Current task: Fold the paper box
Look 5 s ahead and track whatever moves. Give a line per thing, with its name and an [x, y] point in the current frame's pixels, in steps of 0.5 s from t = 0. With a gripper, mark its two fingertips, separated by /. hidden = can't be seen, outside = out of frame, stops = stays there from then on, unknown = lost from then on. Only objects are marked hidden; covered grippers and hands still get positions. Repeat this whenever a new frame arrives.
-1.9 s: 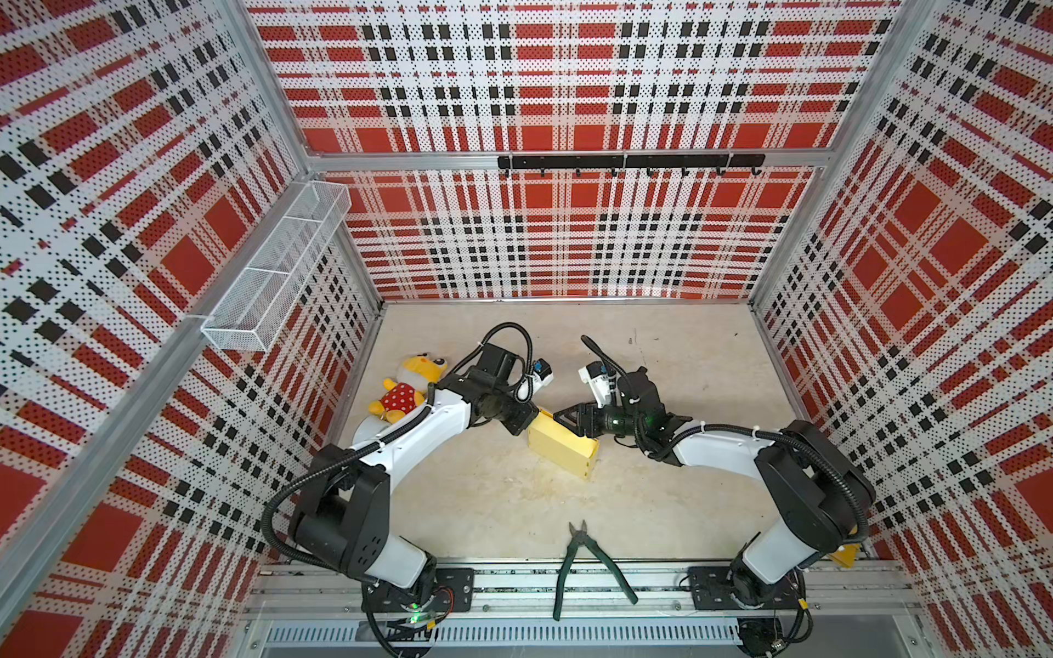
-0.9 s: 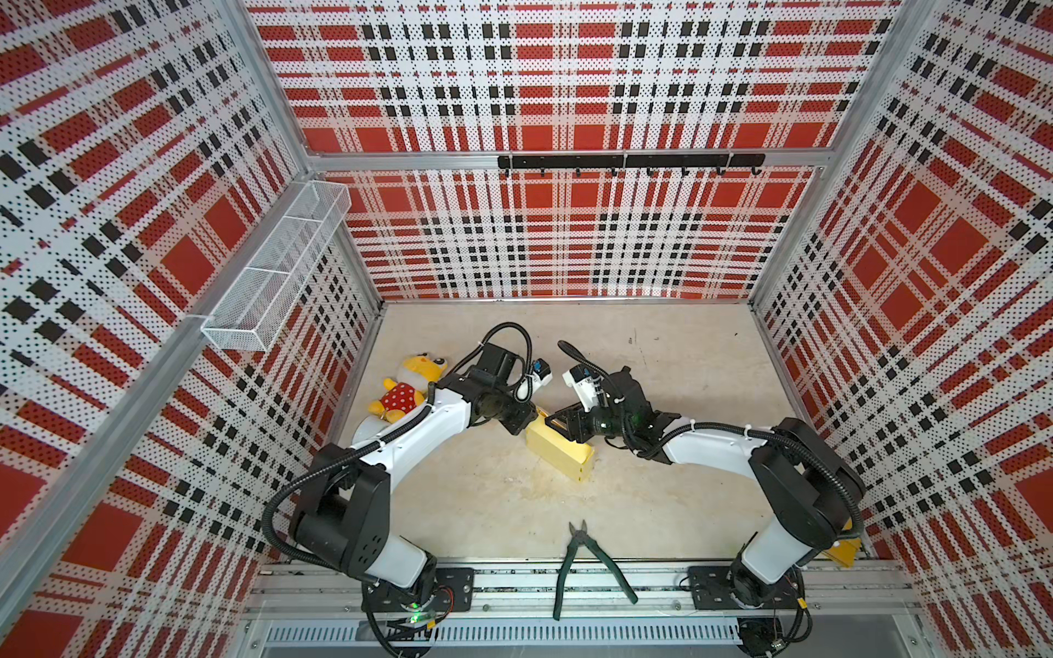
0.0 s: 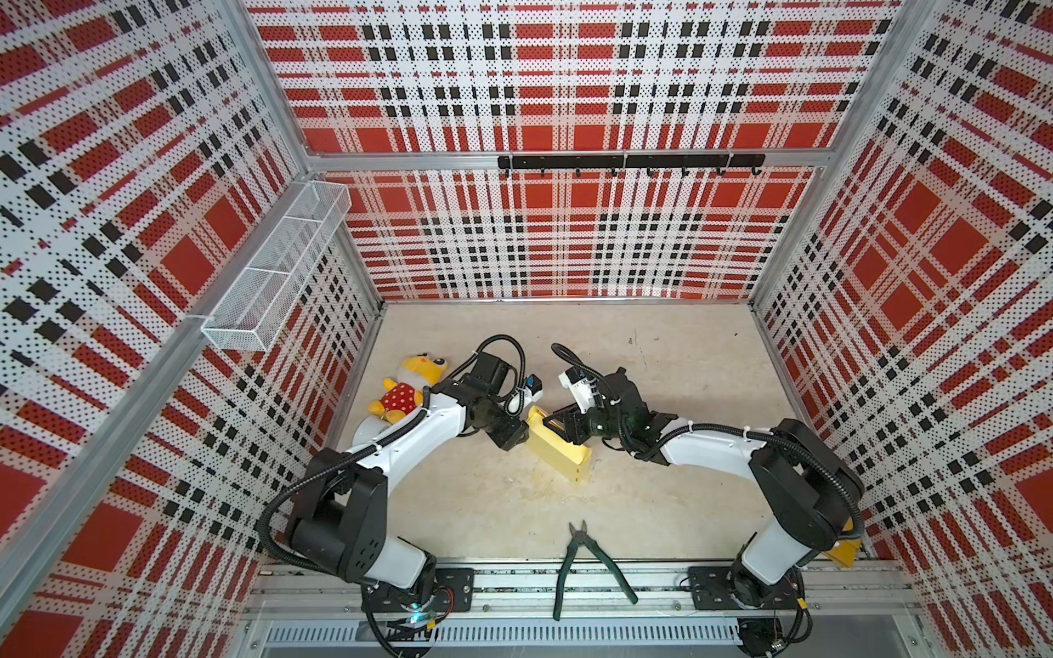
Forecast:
robot's left gripper: [514, 424]/[526, 439] [521, 427]/[531, 435] [526, 425]/[533, 429] [530, 425]/[534, 427] [526, 416]/[536, 419] [532, 397]/[546, 394] [524, 403]/[538, 400] [526, 404]/[541, 401] [533, 398]/[542, 396] [531, 401]/[539, 400] [530, 404]/[536, 403]

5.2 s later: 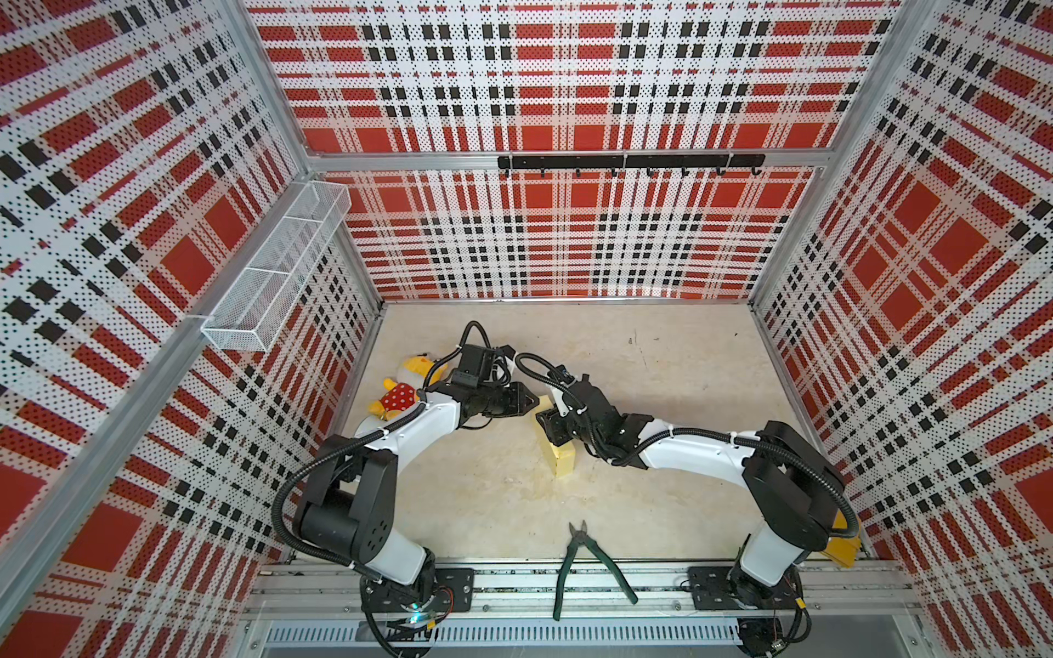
yellow paper box: [555, 436] [556, 441] [556, 443] [556, 444] [555, 444] [554, 443] [552, 442] [550, 441] [549, 441] [563, 438] [585, 427]
robot's left gripper: [532, 404]/[538, 403] [536, 407]/[541, 406] [537, 408]/[542, 407] [537, 408]/[542, 407] [538, 407]/[543, 407] [539, 406]/[542, 406] [539, 406]/[542, 405] [539, 405]/[541, 405] [538, 405]/[541, 405] [526, 406]/[539, 405] [476, 392]/[493, 387]
robot's right gripper: [536, 419]/[552, 411] [541, 429]/[557, 421] [545, 436]/[561, 429] [547, 441]/[563, 434] [551, 456]/[565, 449] [553, 453]/[565, 448] [555, 448]/[573, 441] [547, 427]/[575, 422] [535, 432]/[563, 427] [546, 434]/[565, 431] [580, 408]/[597, 403]

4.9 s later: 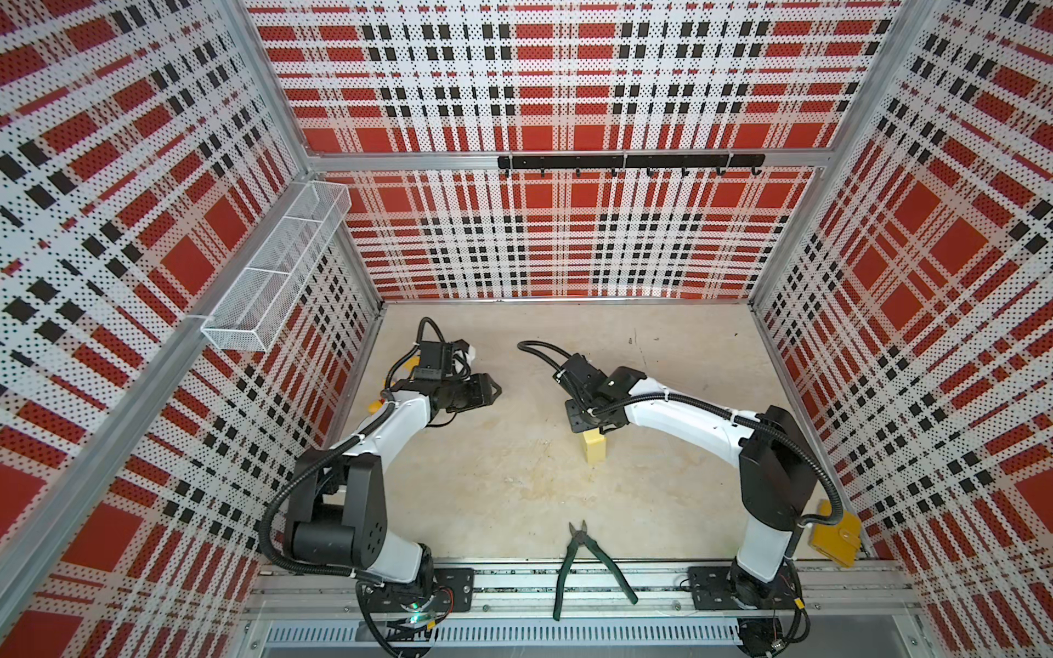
yellow paper box: [589, 428] [570, 424] [550, 420] [532, 426] [524, 429] [535, 423] [554, 412] stops
robot's left gripper: [486, 396]/[503, 392] [464, 391]/[481, 384] [463, 392]/[484, 385] [470, 396]/[492, 390] [494, 403]/[511, 397] [514, 419]/[528, 414] [522, 424]/[537, 418] [478, 389]/[510, 389] [447, 394]/[480, 396] [447, 382]/[481, 389] [435, 380]/[472, 384]
robot's right gripper: [575, 419]/[592, 415] [552, 418]/[573, 404] [538, 417]/[563, 400] [535, 443]/[554, 432] [506, 461]/[512, 457] [553, 453]/[559, 451] [579, 425]/[592, 422] [644, 403]/[675, 401] [676, 405]/[716, 403] [682, 397]/[722, 392] [691, 381]/[730, 383]

